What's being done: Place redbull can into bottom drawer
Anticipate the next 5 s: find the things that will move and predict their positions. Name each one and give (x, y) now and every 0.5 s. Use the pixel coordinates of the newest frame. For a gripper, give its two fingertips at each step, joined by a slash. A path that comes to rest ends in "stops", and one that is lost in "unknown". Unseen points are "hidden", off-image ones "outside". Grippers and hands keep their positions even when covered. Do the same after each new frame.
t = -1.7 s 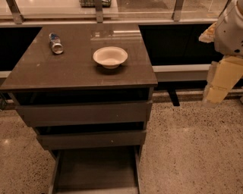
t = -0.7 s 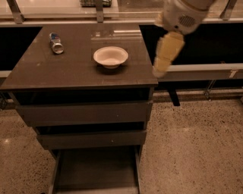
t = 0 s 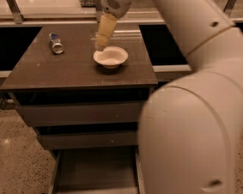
robot gripper with yellow fingers: (99, 49)/(103, 11) (90, 44)/(95, 9) (81, 39)/(87, 6) (69, 33)/(81, 4) (50, 22)/(74, 2) (49, 20)/(74, 3) (44, 19)/(70, 4) (37, 19)/(63, 5) (33, 24)/(59, 9) (31, 30)/(57, 14) (31, 38)/(57, 21)

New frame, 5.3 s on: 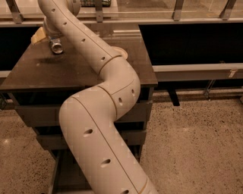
blue and silver Red Bull can: (56, 43) (56, 43) (56, 44) (55, 33) (53, 23) (52, 16) hidden hidden (64, 0) (48, 2) (38, 11)
robot gripper with yellow fingers: (33, 42)/(58, 25) (38, 47)/(60, 34) (48, 50)/(62, 44) (49, 41)/(61, 35) (50, 31)/(60, 25) (51, 25)/(59, 18) outside outside (57, 2)/(68, 0) (47, 11)/(58, 3) (43, 29)/(53, 18)

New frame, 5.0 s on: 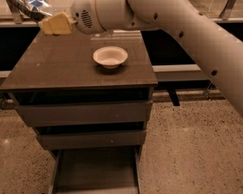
blue and silver Red Bull can: (38, 11) (46, 30) (54, 55) (63, 82) (76, 105) (82, 128) (86, 133) (93, 148) (98, 156) (103, 164) (103, 173)
robot gripper with yellow fingers: (43, 29)/(53, 18) (56, 47)/(63, 35) (66, 69)/(72, 55) (76, 93)/(79, 78) (88, 114)/(90, 100) (93, 136)/(94, 123) (96, 142)/(98, 128) (103, 157)/(104, 144) (107, 165)/(108, 153) (111, 174)/(112, 161) (111, 181)/(111, 169)

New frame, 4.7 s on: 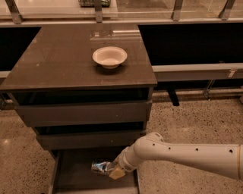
blue and silver Red Bull can: (104, 167) (103, 176) (101, 184) (99, 183) (98, 182) (98, 180) (99, 177) (99, 179) (100, 181) stops
robot gripper with yellow fingers: (112, 177)/(113, 164) (110, 184)/(111, 172) (108, 191)/(109, 179) (107, 190)/(107, 178) (105, 188)/(105, 177) (104, 186)/(105, 175) (105, 183)/(106, 172) (104, 185)/(105, 172) (104, 188)/(104, 168) (106, 190)/(106, 163) (107, 192)/(108, 158)

